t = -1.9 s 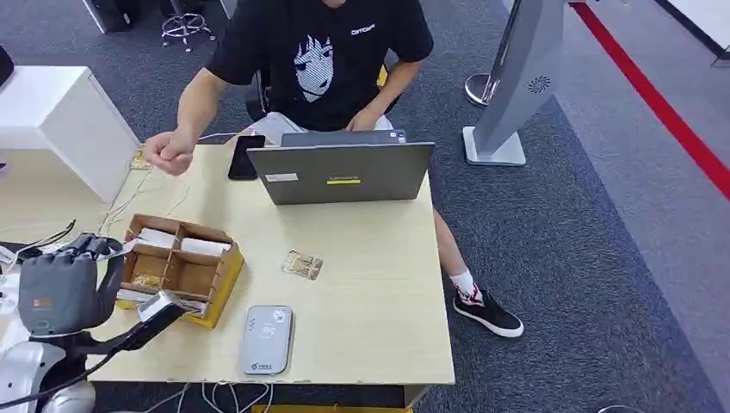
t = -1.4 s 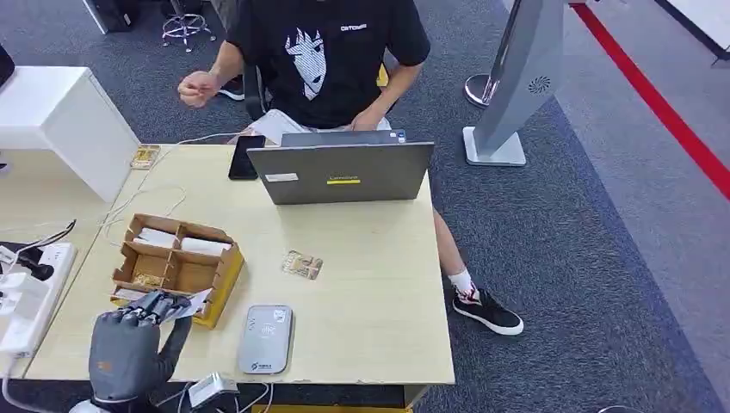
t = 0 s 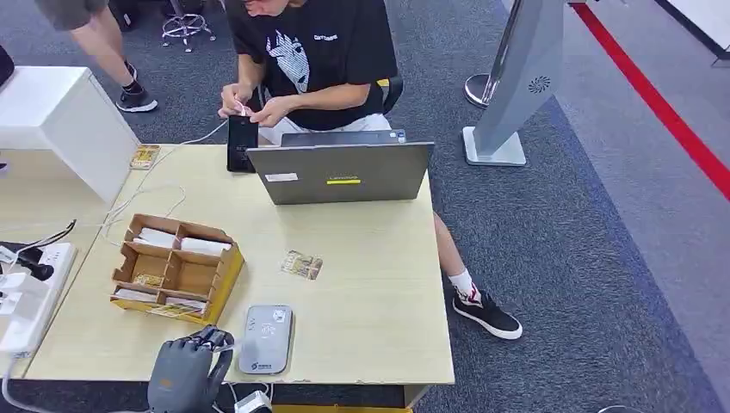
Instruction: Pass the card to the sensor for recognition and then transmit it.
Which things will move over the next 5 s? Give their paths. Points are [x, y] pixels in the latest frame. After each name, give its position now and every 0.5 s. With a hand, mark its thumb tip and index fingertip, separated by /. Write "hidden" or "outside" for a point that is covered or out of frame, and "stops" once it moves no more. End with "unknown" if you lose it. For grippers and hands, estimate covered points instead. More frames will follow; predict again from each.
white card: [226, 346] [228, 348] [222, 341] [188, 304] [124, 246] [93, 211] [119, 193] [177, 168] [200, 157] stops
black smartphone: [242, 144] [243, 149] [245, 160] stops
robot hand: [228, 350]/[227, 337] [230, 353]/[229, 339] [224, 347]/[224, 333] [186, 314]/[189, 299] [118, 257]/[125, 241] [85, 220]/[93, 202] [103, 228]/[109, 203] [139, 267]/[145, 224] [167, 323]/[177, 275] [164, 343]/[175, 283] [169, 332]/[176, 270]
human hand on the left: [243, 108]/[236, 113] [240, 109]/[235, 115] [235, 115]/[232, 123] [237, 115]/[235, 123] [182, 146]/[158, 145] [100, 194]/[58, 184] [116, 181]/[96, 177] [172, 156]/[159, 156] [203, 140]/[194, 141] [190, 122]/[195, 131] [182, 126]/[187, 134]
human hand on the right: [251, 119]/[255, 123] [252, 123]/[258, 129] [276, 133]/[282, 142] [322, 136]/[327, 146] [341, 137]/[348, 147] stops

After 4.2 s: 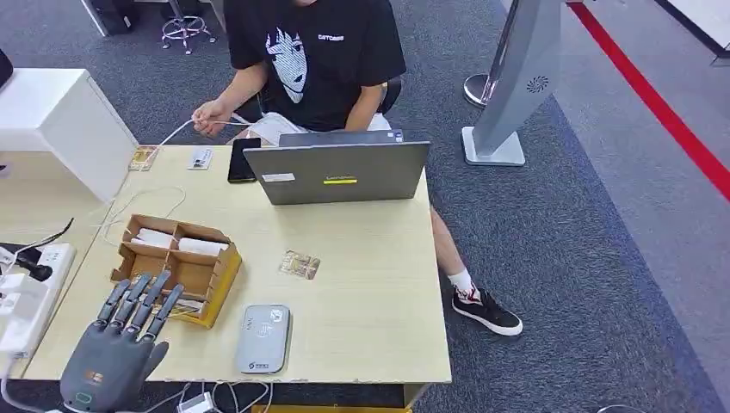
gold card: [172, 310] [172, 310] [172, 310] [170, 308] [169, 291] [167, 274] [130, 254] [66, 232] [117, 214] [168, 196] [188, 189]
white charging cable: [151, 156] [152, 160] [148, 168] stops
robot hand: [165, 345]/[180, 286] [163, 342]/[172, 281] [172, 325]/[179, 264] [177, 323]/[184, 261] [172, 303]/[175, 260] [167, 283]/[166, 259] [127, 259]/[128, 237] [58, 236]/[60, 198] [90, 254]/[51, 211] [122, 272]/[41, 225] outside
human hand on the left: [194, 119]/[197, 129] [188, 124]/[193, 132] [178, 128]/[182, 136] [179, 130]/[184, 138] [207, 151]/[203, 159] [234, 172]/[221, 180] [186, 185]/[175, 205] [57, 192]/[59, 232] [57, 226]/[49, 248] [56, 261]/[39, 265] [45, 281]/[26, 276]

